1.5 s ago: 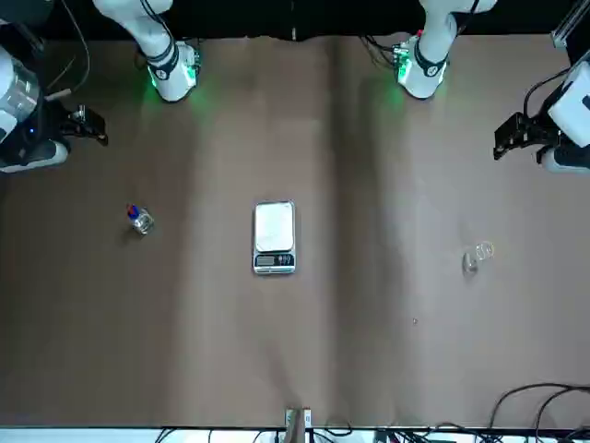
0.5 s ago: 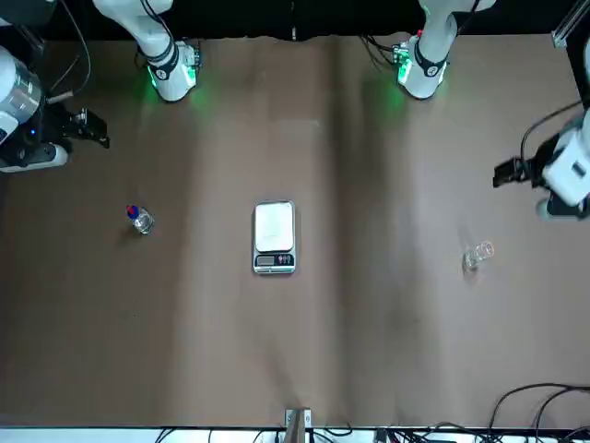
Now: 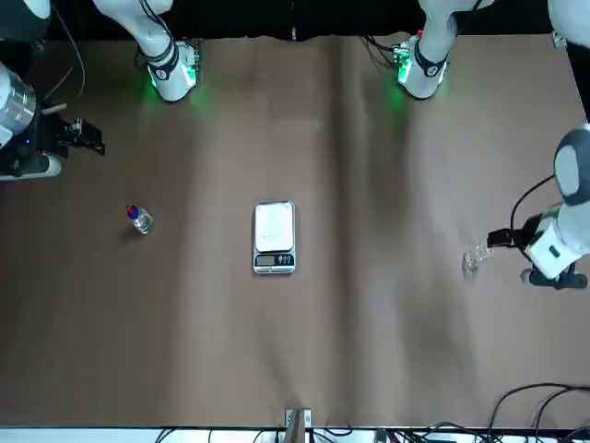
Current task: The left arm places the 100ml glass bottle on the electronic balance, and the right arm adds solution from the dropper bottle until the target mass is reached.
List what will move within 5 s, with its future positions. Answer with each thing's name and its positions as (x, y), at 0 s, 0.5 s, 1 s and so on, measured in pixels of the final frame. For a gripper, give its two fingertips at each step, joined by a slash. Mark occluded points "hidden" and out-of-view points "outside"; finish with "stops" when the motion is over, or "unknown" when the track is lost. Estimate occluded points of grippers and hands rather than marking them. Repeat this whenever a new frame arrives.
clear 100ml glass bottle: (478, 257) (478, 257) (478, 257) (478, 257) (478, 257) (478, 257) (478, 257) (476, 256) (454, 254) (431, 252) (369, 238)
left gripper: (103, 155)/(101, 142) (113, 179)/(113, 167) (123, 202)/(125, 192) (129, 212)/(132, 202) stops
right gripper: (488, 247)/(489, 236) (482, 250)/(482, 239) (477, 253)/(476, 241) (475, 255)/(474, 242) (476, 255)/(475, 242) (477, 257)/(476, 244) (477, 256)/(475, 244) (477, 256)/(474, 244) (452, 254)/(448, 243) (426, 252)/(423, 241) (364, 241)/(359, 230)

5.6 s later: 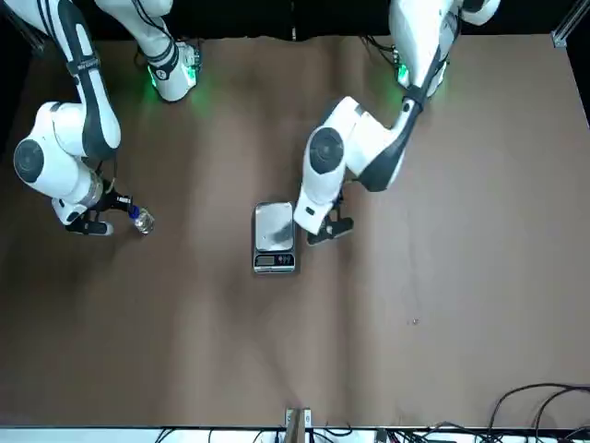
clear 100ml glass bottle: (290, 230) (274, 227) (274, 225) (275, 223) (276, 221) stops
glass dropper with red bulb: (134, 214) (131, 213) (130, 213) (128, 212) (127, 211) (127, 210) (125, 209) (123, 208) (122, 208) (121, 207) (118, 203)
left gripper: (128, 209)/(131, 203) (126, 210)/(127, 205) (124, 210)/(126, 204) (123, 209)/(125, 204) (122, 208)/(124, 203) (121, 208)/(123, 202) (119, 208)/(121, 202) (118, 208)/(120, 202) (115, 207)/(117, 201) (115, 206)/(117, 200) (112, 202)/(113, 197)
right gripper: (298, 226)/(292, 217) (280, 224)/(271, 216) (278, 223)/(268, 215) (277, 223)/(266, 215) (277, 223)/(264, 214) (281, 225)/(262, 217) (311, 244)/(302, 232) (389, 231)/(383, 219) (457, 211)/(454, 198) (485, 197)/(484, 186) (487, 197)/(486, 186)

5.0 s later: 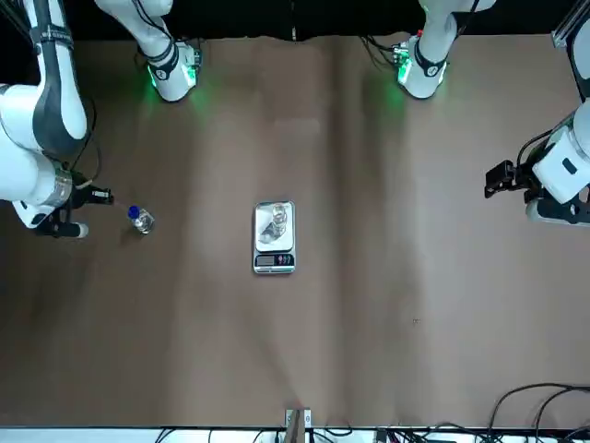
glass dropper with red bulb: (118, 203) (126, 200) (134, 197) (147, 195) (159, 192) (171, 189) (185, 188) (200, 187) (217, 189) (233, 192) (249, 195)
left gripper: (112, 202)/(113, 197) (120, 199)/(122, 193) (128, 196)/(130, 190) (141, 193)/(143, 187) (153, 190)/(156, 184) (166, 187)/(168, 182) (180, 185)/(182, 180) (194, 184)/(197, 178) (212, 186)/(215, 181) (229, 189)/(233, 183) (244, 192)/(248, 186)

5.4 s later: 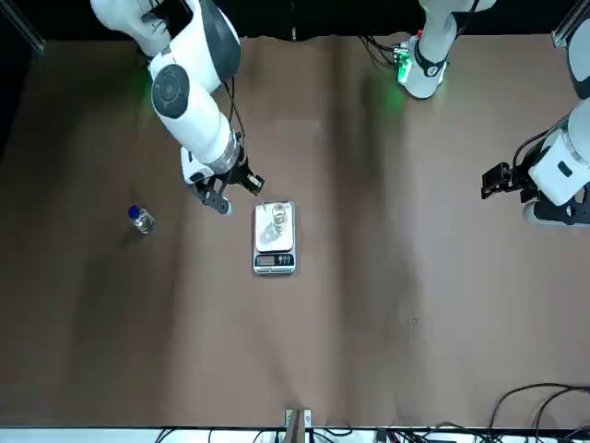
glass dropper with red bulb: (261, 197) (268, 201) (272, 202) stops
left gripper: (256, 194)/(261, 188) (263, 195)/(269, 190) (268, 196)/(274, 192) (273, 197)/(279, 194) stops

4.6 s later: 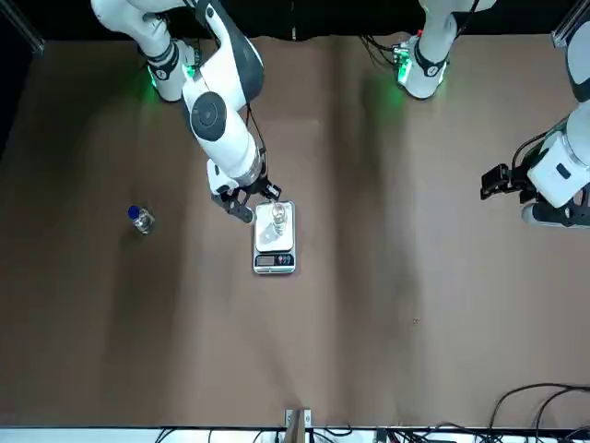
glass dropper with red bulb: (276, 205) (275, 205) (270, 206) (256, 206) (237, 210) (191, 219) (147, 217) (108, 214) (105, 206) (111, 203) (114, 204)
left gripper: (272, 200)/(277, 197) (271, 201)/(277, 197) (266, 203)/(272, 198) (252, 203)/(257, 199) (232, 209)/(237, 203) (185, 222)/(189, 215) (140, 219)/(144, 212) (101, 216)/(104, 209) (98, 209)/(100, 202) (104, 204)/(106, 198) (107, 205)/(109, 198)

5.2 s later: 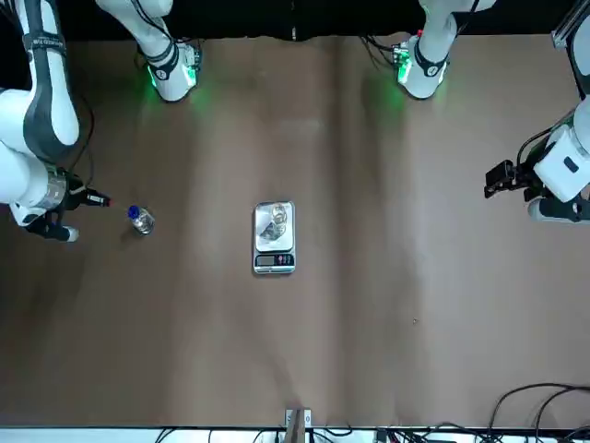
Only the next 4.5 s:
glass dropper with red bulb: (114, 205) (114, 206) (118, 204) (120, 207) (120, 209) (120, 209) (122, 209) (124, 209) stops
left gripper: (108, 205)/(110, 198) (108, 206)/(110, 199) (111, 204)/(113, 198) (113, 207)/(115, 200) (112, 209)/(114, 202) (113, 209)/(115, 202) (115, 208)/(117, 202) (117, 208)/(119, 201) stops

